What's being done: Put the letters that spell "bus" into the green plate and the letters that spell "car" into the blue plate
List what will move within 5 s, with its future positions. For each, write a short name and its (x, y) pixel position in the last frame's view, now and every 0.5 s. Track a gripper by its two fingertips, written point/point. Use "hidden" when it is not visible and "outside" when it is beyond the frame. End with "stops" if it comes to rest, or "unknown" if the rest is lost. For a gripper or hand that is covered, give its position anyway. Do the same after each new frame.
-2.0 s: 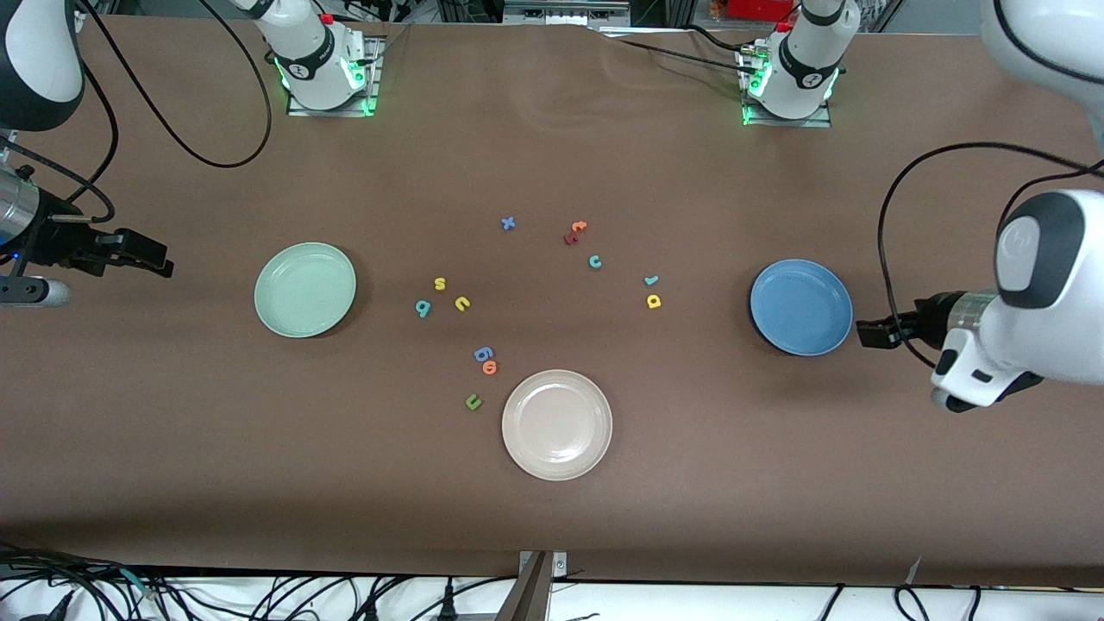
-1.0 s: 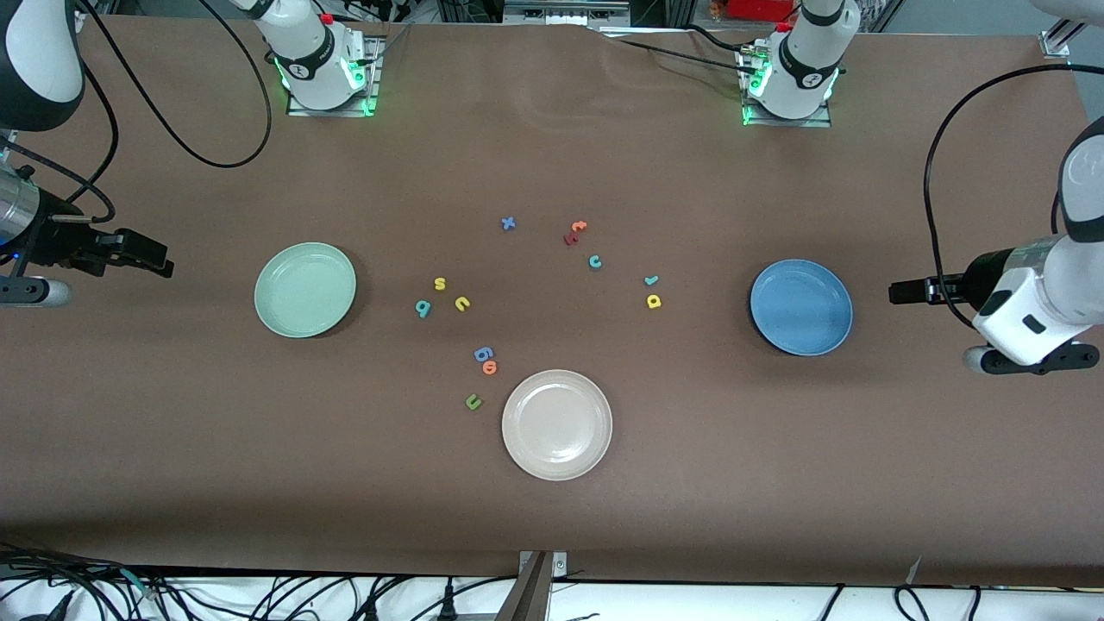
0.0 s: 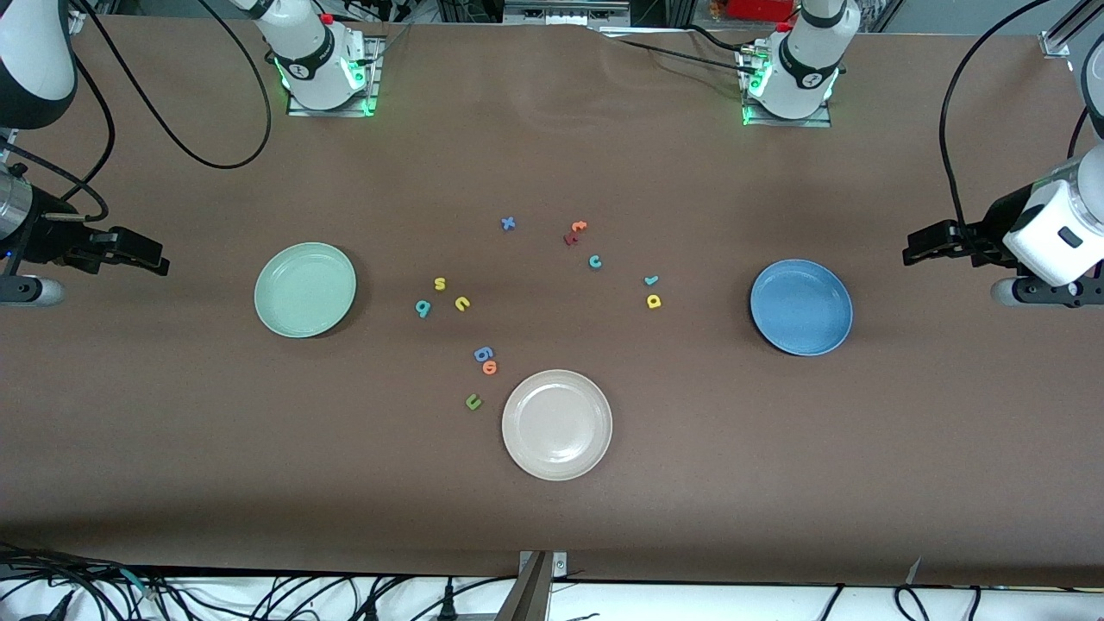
robot's right gripper: (103, 269)/(165, 270) (104, 269)/(166, 270) (104, 269)/(166, 271) (104, 269)/(166, 271) (104, 269)/(166, 271) (105, 269)/(167, 271) (106, 270)/(168, 271) (110, 270)/(172, 271) (216, 269)/(274, 281) (306, 276)/(358, 288) (367, 287)/(410, 298)

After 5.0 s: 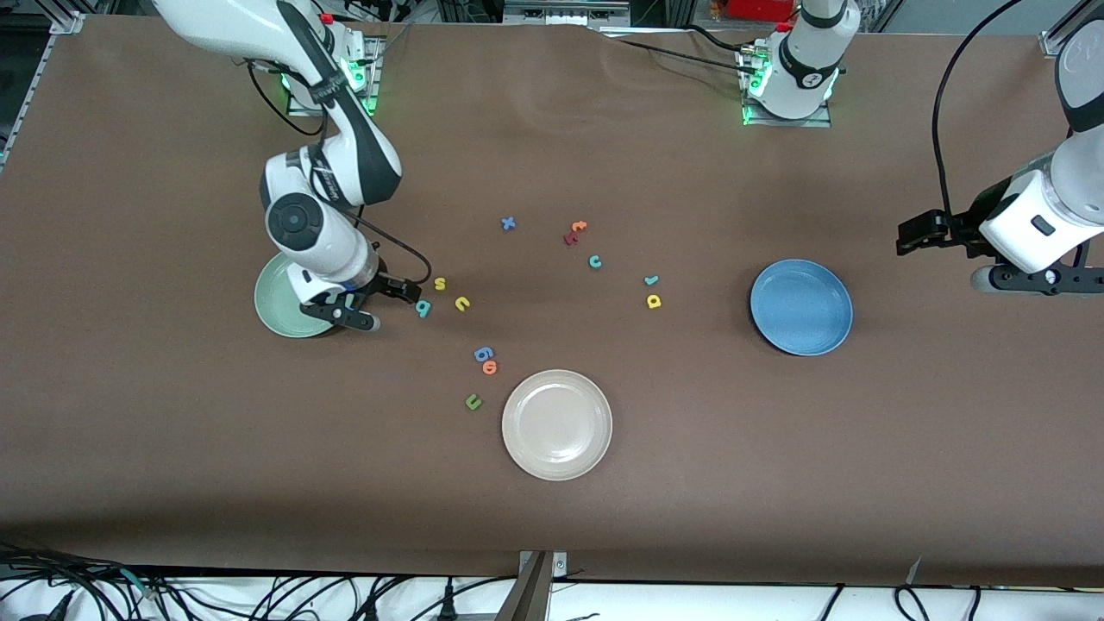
teal letter b: (423, 309) hidden hidden hidden hidden hidden hidden hidden hidden hidden (295, 281)
robot's left gripper: (899, 248)/(964, 251) (899, 248)/(964, 251) (899, 248)/(964, 251) (899, 248)/(964, 251) (899, 248)/(964, 251) (899, 248)/(964, 251) (899, 248)/(964, 251) (899, 248)/(964, 251) (896, 250)/(960, 253) (870, 255)/(932, 259) (801, 268)/(859, 273)
robot's right gripper: (368, 287)/(410, 298) (397, 297)/(435, 313) (403, 302)/(439, 318) (413, 307)/(433, 315) (416, 306)/(430, 312) (414, 300)/(425, 305) (341, 291)/(353, 295) (280, 282)/(293, 283) (275, 282)/(294, 282) (296, 279)/(340, 286) (381, 271)/(423, 286)

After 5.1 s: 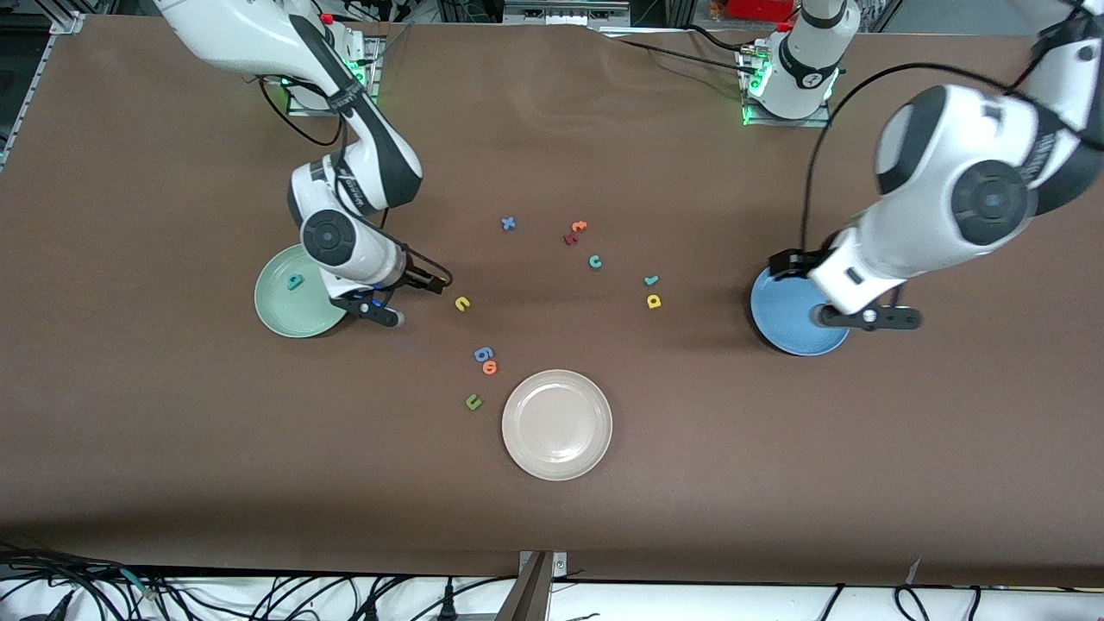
robot's left gripper: (778, 274)/(836, 277) (692, 286)/(741, 283) (652, 280)/(698, 275) (632, 307)/(675, 300) (628, 313)/(670, 308) (632, 311)/(666, 308) (636, 309)/(664, 307) (638, 305)/(663, 304) (643, 304)/(660, 303) (645, 304)/(659, 303) (655, 307)/(668, 306)
robot's right gripper: (392, 270)/(433, 285) (416, 272)/(455, 285) (426, 274)/(448, 282) (433, 277)/(443, 280) (432, 278)/(441, 281) (365, 276)/(374, 280) (315, 278)/(325, 280) (311, 280)/(327, 282) (324, 280)/(366, 291) (395, 281)/(434, 302) (440, 283)/(470, 313)

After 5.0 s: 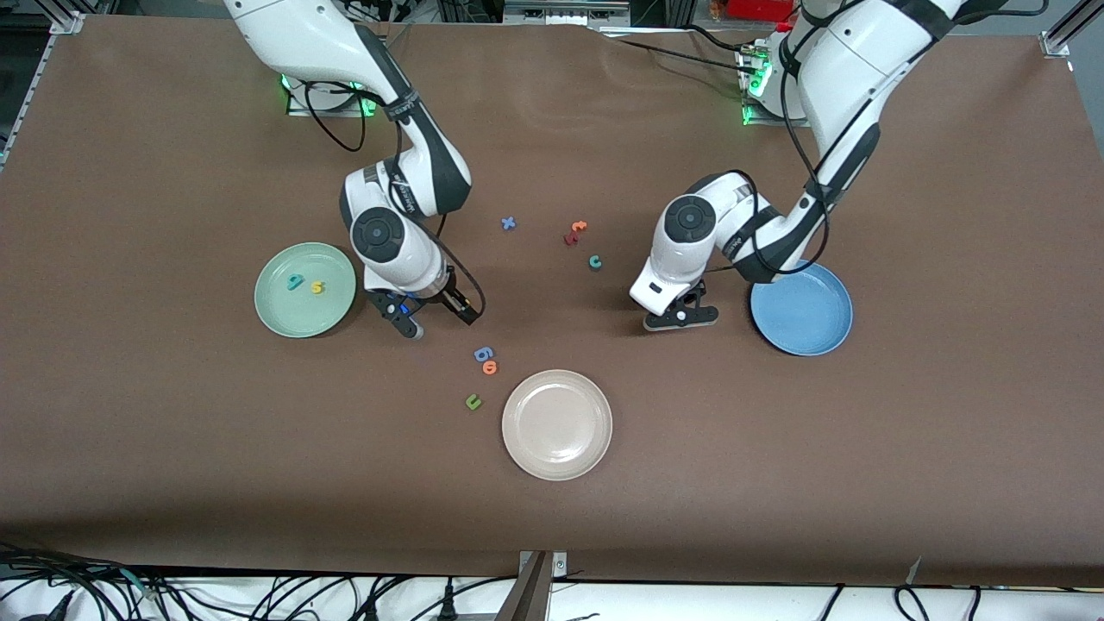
robot's left gripper: (655, 307)/(668, 306) (729, 307)/(744, 308) (794, 308)/(808, 311) (790, 298)/(820, 308) (742, 301)/(788, 310) (662, 294)/(707, 294) (634, 284)/(678, 281) (630, 279)/(672, 276) (629, 276)/(666, 273) stops
robot's right gripper: (441, 283)/(470, 313) (450, 282)/(478, 312) (448, 286)/(472, 313) (455, 293)/(469, 309) (456, 295)/(463, 304) (371, 278)/(382, 286) (310, 257)/(322, 262) (308, 256)/(324, 262) (283, 258)/(325, 273) (212, 239)/(262, 254) (184, 234)/(240, 243)

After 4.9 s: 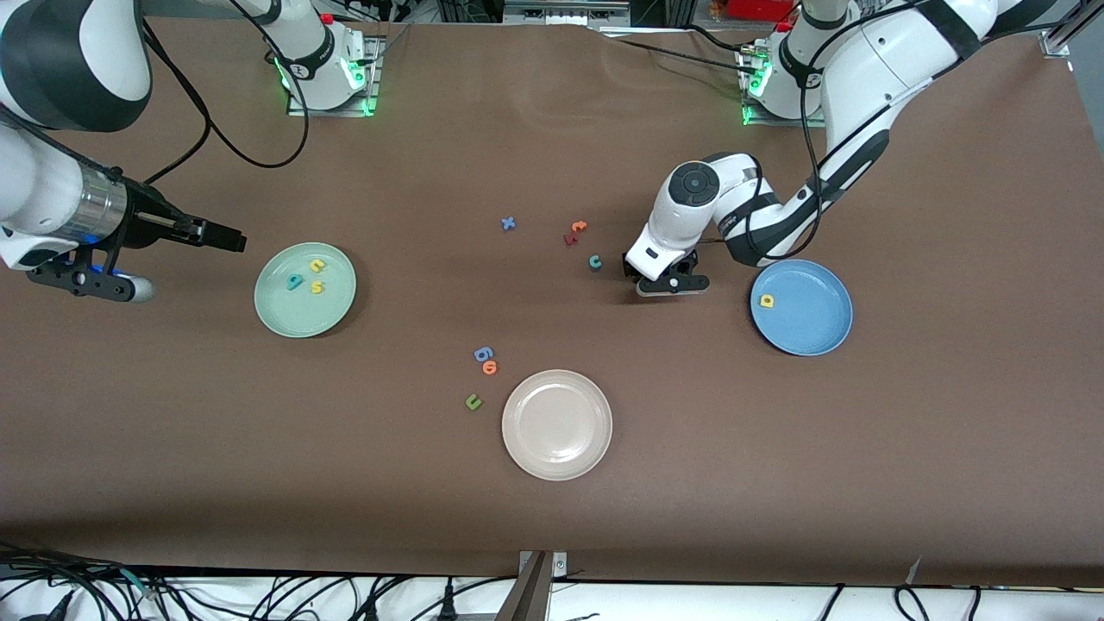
robot's left gripper: (636, 278)/(663, 277) (638, 279)/(658, 278) (639, 279)/(656, 278) (640, 279)/(654, 278) (645, 280)/(659, 280) (677, 297)/(691, 294) (742, 308)/(757, 308) (796, 313)/(814, 317) (753, 300)/(798, 311) (652, 282)/(698, 283) (605, 266)/(648, 260)
robot's right gripper: (185, 232)/(241, 244) (179, 244)/(237, 251) (173, 252)/(231, 257) (152, 260)/(212, 264) stops

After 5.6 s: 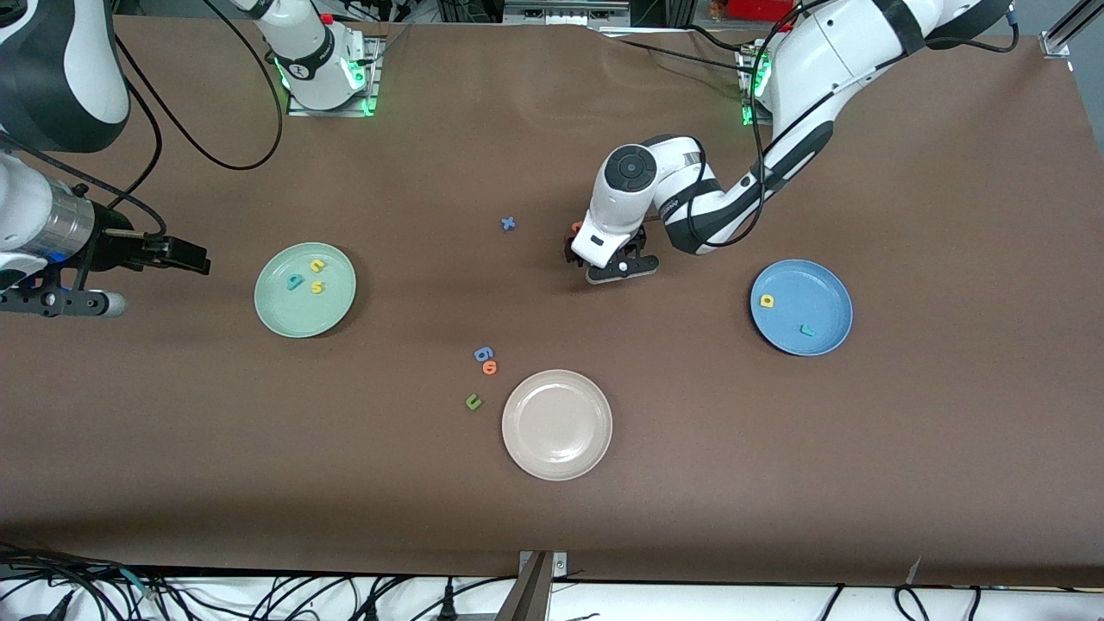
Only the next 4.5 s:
robot's left gripper: (579, 261)/(619, 254) (580, 261)/(615, 255) (574, 262)/(606, 256) (579, 264)/(602, 259) (583, 264)/(599, 260) (585, 263)/(598, 261) (586, 263)/(597, 261) (597, 287)/(608, 284) (667, 321)/(679, 320) (753, 325)/(766, 327)

